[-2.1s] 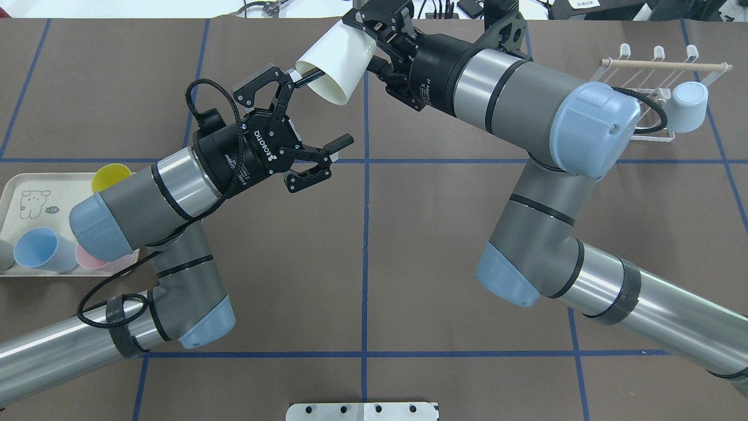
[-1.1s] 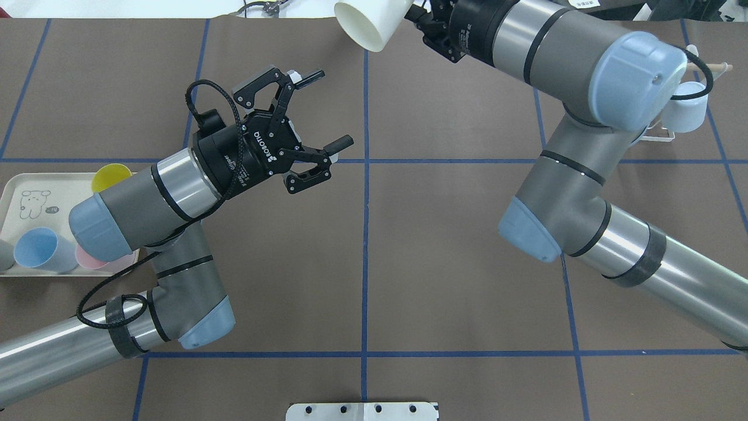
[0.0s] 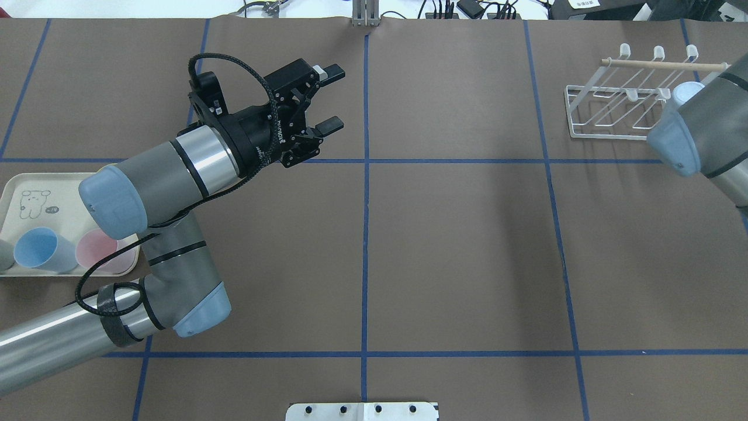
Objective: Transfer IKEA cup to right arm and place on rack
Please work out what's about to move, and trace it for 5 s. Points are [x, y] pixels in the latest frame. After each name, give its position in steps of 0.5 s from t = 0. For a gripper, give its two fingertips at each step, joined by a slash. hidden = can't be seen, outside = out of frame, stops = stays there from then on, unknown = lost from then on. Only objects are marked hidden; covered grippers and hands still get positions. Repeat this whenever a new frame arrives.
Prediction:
white cup: hidden [676, 2] [708, 3] [706, 11] [704, 19] [702, 28] [700, 36] [694, 44] [685, 51] [676, 58] [671, 63]
robot's left gripper: [341, 118]/[342, 72] [341, 124]/[344, 79] [342, 126]/[345, 82] [340, 131]/[344, 87] [338, 135]/[342, 93] stops
robot's right gripper: outside outside outside outside outside outside/[736, 0] [707, 1]/[739, 7] [705, 10]/[737, 17] [701, 15]/[734, 21] [696, 20]/[729, 25] [693, 24]/[740, 32]

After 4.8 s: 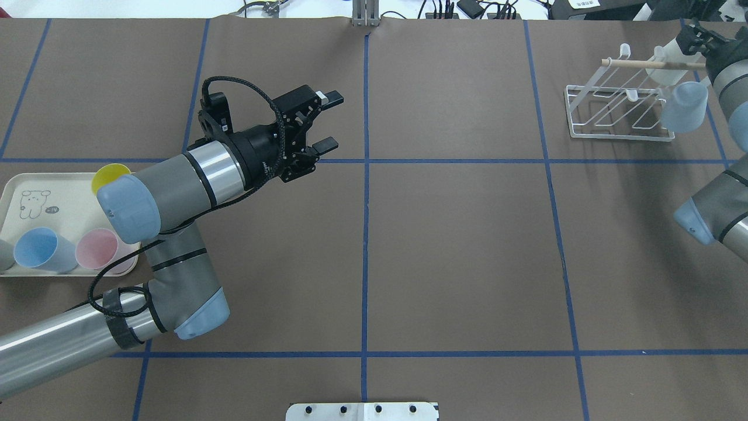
robot's left gripper: [336, 139]/[341, 98] [337, 139]/[342, 98] [322, 133]/[338, 95] [241, 128]/[272, 100] [131, 112]/[172, 106] [66, 111]/[111, 123] [63, 123]/[103, 138] [66, 130]/[106, 144] [83, 156]/[120, 170] [80, 163]/[117, 177] [77, 168]/[112, 183]
robot's right gripper: [696, 22]/[734, 29] [690, 12]/[737, 19] outside outside outside/[647, 1] outside/[568, 19] outside/[532, 34] outside/[510, 43] stops

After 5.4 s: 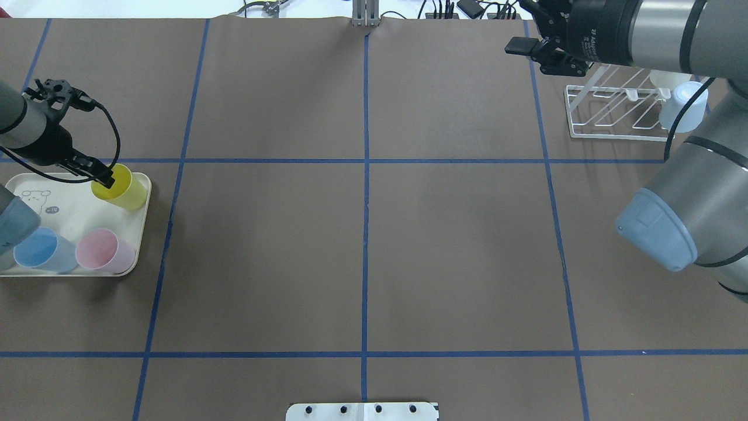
yellow cup: [119, 187] [119, 187] [118, 189] [96, 142] [74, 96] [121, 47] [172, 23] [212, 15] [251, 18] [289, 22] [328, 26]
robot's left gripper: [84, 172]/[112, 184] [97, 180]/[108, 184] [102, 182]/[107, 184] [64, 162]/[65, 163] [43, 93]/[45, 93] [101, 46]/[103, 45] [161, 38]/[162, 37] [217, 37]/[217, 35] [247, 39]/[246, 37] [294, 39]/[293, 37] [329, 56]/[328, 53]
robot's right gripper: outside/[507, 44] outside/[508, 45] outside/[509, 45] outside/[508, 44] outside/[508, 43] outside/[507, 42] outside/[506, 42] outside/[497, 46] outside/[444, 61] [398, 11]/[414, 72] [392, 16]/[409, 76]

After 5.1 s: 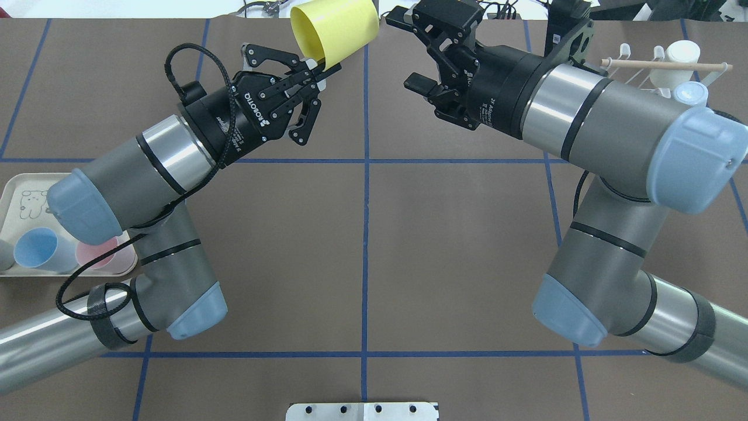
yellow cup: [335, 27] [361, 48] [374, 56] [382, 62] [389, 66] [392, 70] [397, 66] [414, 45] [438, 24] [525, 16] [601, 26]
robot's left gripper: [336, 60]/[335, 58] [365, 82]/[364, 80] [377, 88]/[376, 85] [388, 96]/[387, 94] [397, 97]/[396, 95] [401, 100]/[400, 98] [402, 101]/[401, 98] [407, 125]/[382, 76] [400, 134]/[370, 70] [389, 138]/[371, 81] [390, 144]/[382, 91]
robot's right gripper: [392, 18]/[408, 77] [390, 22]/[405, 81] [389, 24]/[404, 83] [389, 25]/[404, 84] [389, 25]/[404, 84] [389, 24]/[404, 83] [388, 31]/[400, 74] [397, 21]/[408, 65] outside/[458, 15] outside/[541, 13] outside/[625, 9]

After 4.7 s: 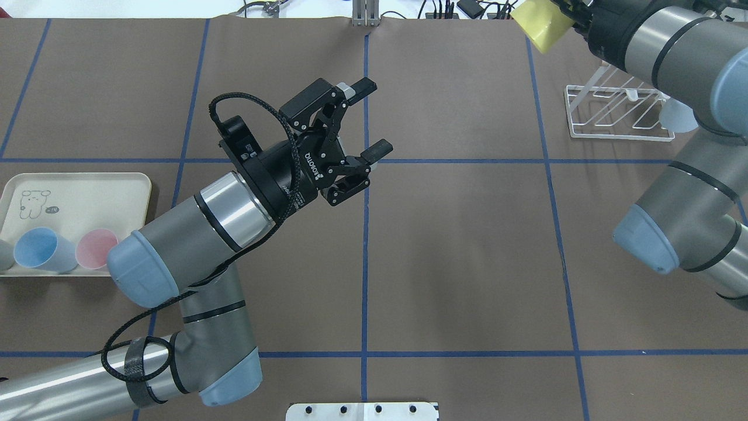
yellow cup: [545, 19] [631, 30] [657, 43] [670, 54] [677, 58] [682, 67] [677, 75] [674, 81] [676, 88] [678, 94] [677, 96]
robot's left gripper: [389, 141]/[374, 86] [390, 144]/[386, 93] [389, 145]/[388, 97] [390, 148]/[389, 100] [390, 151]/[389, 103] [391, 154]/[390, 106] [391, 155]/[391, 107] [391, 156]/[390, 109] [392, 160]/[392, 114] [394, 165]/[394, 119] [395, 168]/[395, 122]
robot's right gripper: outside/[569, 11] [619, 5]/[656, 17] [647, 34]/[686, 40] [653, 40]/[691, 42] [659, 42]/[698, 45] [666, 52]/[704, 55] [658, 63]/[695, 65] [651, 71]/[688, 72] [656, 78]/[693, 80] [661, 82]/[699, 83] [663, 81]/[701, 82]

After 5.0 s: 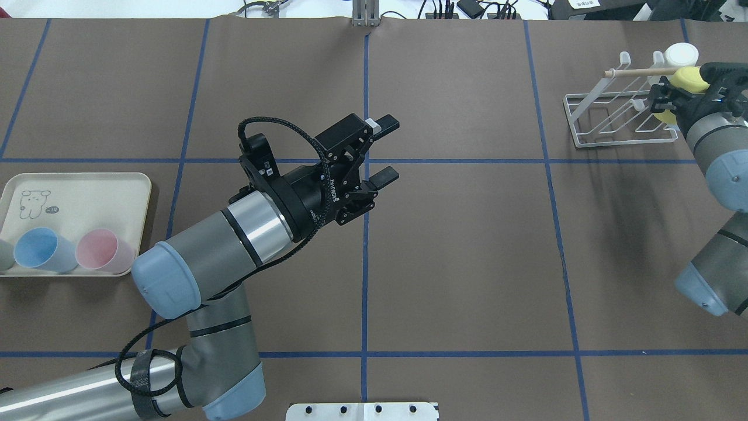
yellow cup: [680, 94] [652, 115] stops
robot's left gripper: [395, 168]/[395, 122] [395, 169]/[395, 122] [396, 168]/[396, 121] [385, 165]/[385, 116] [318, 138]/[327, 88] [192, 129]/[216, 94] [66, 145]/[97, 132] outside outside outside outside
robot's right gripper: [663, 81]/[701, 82] [662, 83]/[707, 84] [659, 81]/[711, 82] [676, 63]/[731, 64] [669, 61]/[724, 61] [601, 63]/[643, 76] [549, 46]/[583, 77] [522, 57]/[555, 91] [517, 58]/[549, 92] stops

